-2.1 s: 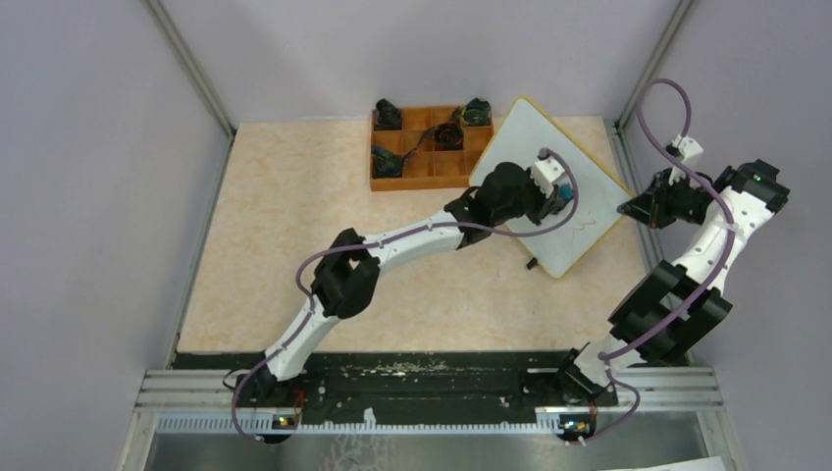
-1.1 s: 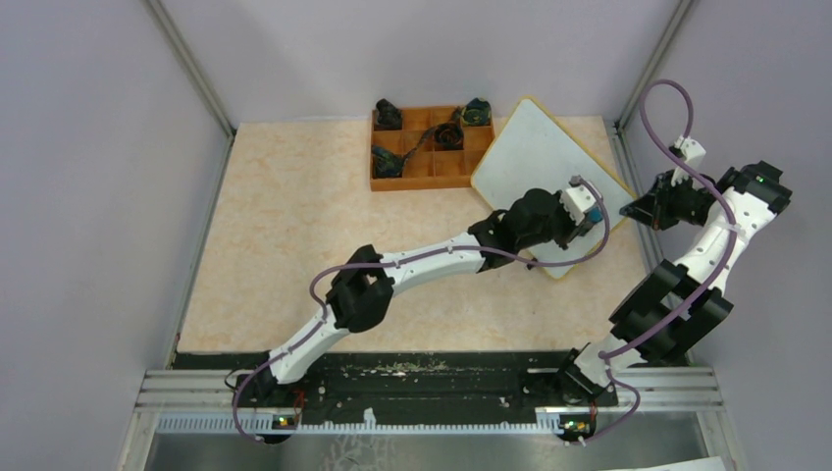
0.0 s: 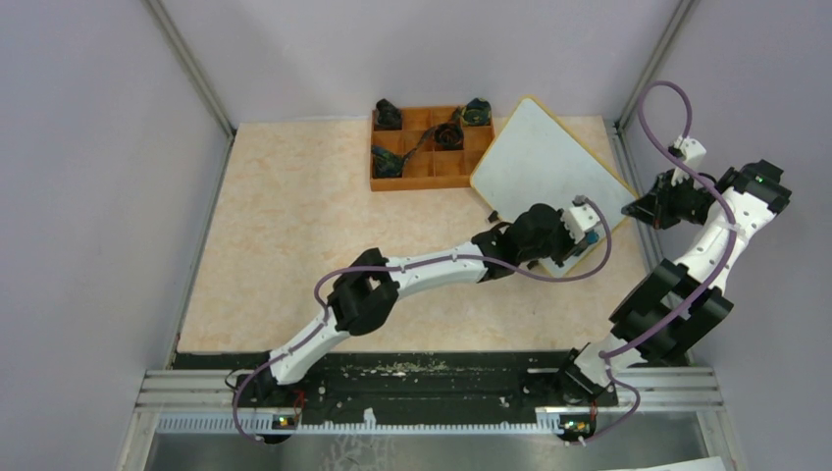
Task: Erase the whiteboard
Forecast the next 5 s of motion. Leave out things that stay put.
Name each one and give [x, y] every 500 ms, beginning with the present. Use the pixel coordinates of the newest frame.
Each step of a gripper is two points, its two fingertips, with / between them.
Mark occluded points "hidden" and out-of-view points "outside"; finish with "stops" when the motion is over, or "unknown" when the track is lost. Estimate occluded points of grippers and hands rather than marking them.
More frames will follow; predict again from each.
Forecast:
small blue eraser: [588, 239] [588, 239] [582, 205] [593, 195] [589, 214] [580, 239] [567, 249] [580, 200] [575, 224] [577, 245] [561, 220]
robot's left gripper: [582, 236]/[584, 240] [581, 235]/[583, 238] [580, 204]/[583, 208] [591, 196]/[594, 200] [590, 219]/[593, 223] [574, 244]/[576, 248] [558, 251]/[560, 255] [576, 193]/[579, 197] [569, 228]/[571, 232] [569, 240]/[572, 244] [553, 212]/[555, 215]

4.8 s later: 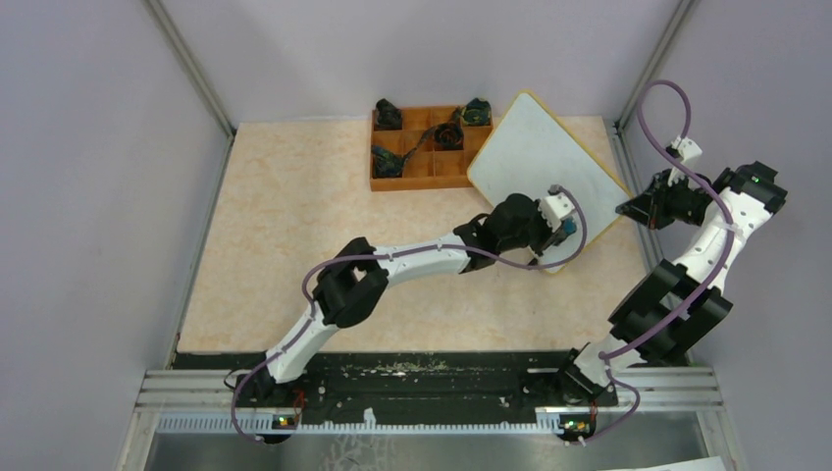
yellow-framed whiteboard: [543, 182] [546, 180] [543, 180] [545, 181] [549, 182] [551, 183] [553, 185] [554, 186] [554, 186] [559, 190] [563, 202]
small blue eraser: [566, 229] [551, 202] [554, 204] [550, 192] [522, 189] [480, 171] [432, 181] [417, 196] [412, 206] [410, 208] [406, 209]
robot's left gripper: [559, 225]/[562, 229] [545, 200]/[548, 203] [555, 207]/[558, 210] [544, 192]/[547, 196] [516, 191]/[519, 194] [474, 169]/[478, 172] [428, 183]/[431, 184] [414, 199]/[418, 200] [410, 208]/[414, 209] stops
robot's right gripper: [617, 210]/[617, 210] [617, 211]/[617, 211] [616, 212]/[616, 212] [616, 218]/[616, 218] [618, 222]/[618, 222] [619, 223]/[619, 223] [622, 222]/[622, 222] [624, 223]/[624, 223] [624, 223]/[624, 223] [625, 229]/[630, 228] [624, 224]/[633, 221]

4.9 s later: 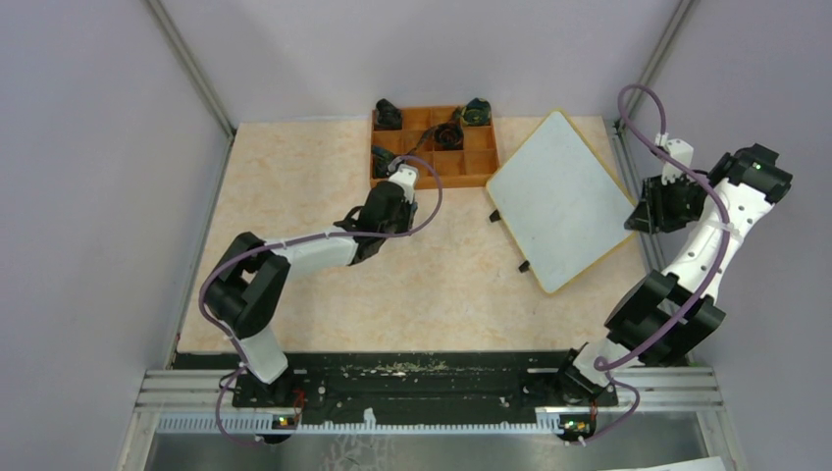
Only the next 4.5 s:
small blue eraser: [407, 210] [403, 208] [399, 207] [393, 211] [387, 226] [383, 239] [376, 246] stops
robot's left gripper: [406, 211]/[409, 212] [401, 211]/[404, 212] [396, 209]/[400, 210] [389, 213]/[397, 214] [379, 222]/[398, 226] [376, 232]/[396, 236] [359, 235]/[380, 237] [347, 221]/[370, 221] [333, 208]/[360, 205] [337, 211]/[364, 208]
robot's right gripper: [625, 224]/[633, 222] [628, 213]/[637, 210] [628, 190]/[654, 185] [626, 181]/[656, 176] [610, 189]/[649, 179] [593, 210]/[634, 200] [583, 209]/[623, 199] [536, 218]/[567, 207] [497, 225]/[528, 210] [470, 234]/[499, 213]

